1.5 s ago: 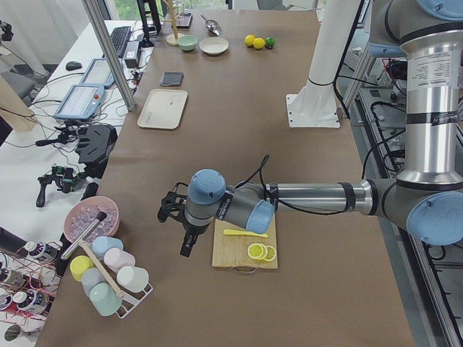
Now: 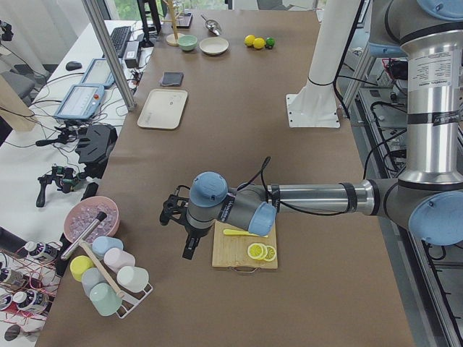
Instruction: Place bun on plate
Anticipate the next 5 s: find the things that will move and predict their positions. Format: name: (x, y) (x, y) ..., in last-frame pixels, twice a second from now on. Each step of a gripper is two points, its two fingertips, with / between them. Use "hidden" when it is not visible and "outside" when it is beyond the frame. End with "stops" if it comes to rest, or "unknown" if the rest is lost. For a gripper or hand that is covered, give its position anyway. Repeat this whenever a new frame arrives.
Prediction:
robot's left gripper: (189, 253)/(198, 229) (190, 255)/(199, 230) (189, 254)/(199, 229) (188, 251)/(198, 226) (184, 250)/(195, 225) (178, 246)/(190, 222) stops
robot's right gripper: (227, 7)/(229, 2) (228, 7)/(229, 2) (228, 7)/(229, 2) (228, 7)/(229, 2) (228, 7)/(229, 2) (224, 12)/(224, 7) (220, 24)/(219, 19) (220, 33)/(219, 28) (220, 39)/(219, 34) (221, 42)/(220, 37) (223, 43)/(222, 38)

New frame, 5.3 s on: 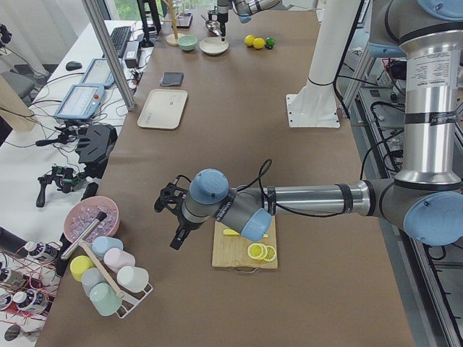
round cream plate: (213, 46) (220, 44) (219, 45) (214, 46) (214, 62) (215, 81) (220, 92) (224, 102) (226, 107) stops
robot's left gripper: (176, 243)/(189, 220) (176, 243)/(190, 220) (178, 245)/(192, 222) (179, 245)/(192, 222) (179, 247)/(192, 223) (185, 219)/(192, 195) (201, 191)/(203, 170) (209, 185)/(211, 166) (211, 184)/(213, 164) (216, 189)/(218, 170) (226, 198)/(228, 180)
robot's right gripper: (224, 44)/(223, 39) (223, 44)/(223, 41) (221, 43)/(222, 42) (217, 41)/(217, 40) (214, 53)/(214, 53) (219, 75)/(219, 75) (227, 88)/(227, 88) (229, 95)/(229, 94) (228, 97)/(228, 96) (221, 90)/(224, 86) (214, 76)/(218, 72)

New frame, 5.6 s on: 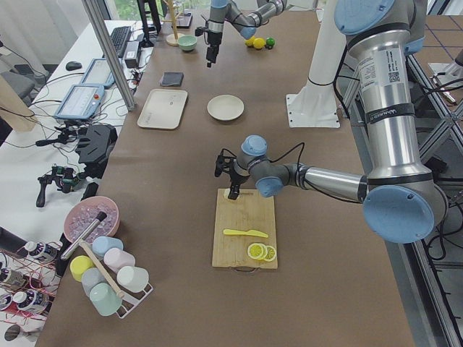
pale bun: (231, 194) (231, 194) (231, 194) (227, 185) (218, 169) (210, 153) (212, 137) (222, 122) (232, 106) (234, 109) (234, 109)
robot's left gripper: (229, 198)/(232, 183) (231, 199)/(233, 185) (231, 198)/(233, 189) (230, 196)/(231, 190) (224, 189)/(225, 183) (213, 166)/(214, 160) (206, 125)/(207, 120) (222, 105)/(222, 101) (231, 106)/(232, 102) (233, 109)/(234, 105) (232, 112)/(233, 104)
robot's right gripper: (210, 69)/(214, 65) (209, 68)/(213, 64) (208, 68)/(212, 64) (208, 67)/(212, 63) (208, 59)/(213, 55) (208, 39)/(214, 35) (218, 18)/(220, 12) (233, 8)/(234, 2) stops

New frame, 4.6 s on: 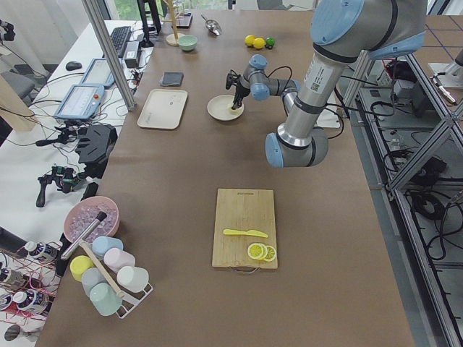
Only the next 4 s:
robot's left gripper: (233, 110)/(233, 106) (232, 112)/(233, 102) (208, 112)/(212, 100) (175, 130)/(182, 117) (161, 172)/(167, 158) (158, 215)/(167, 196) (193, 252)/(200, 226) (202, 260)/(207, 233) (202, 261)/(207, 234)

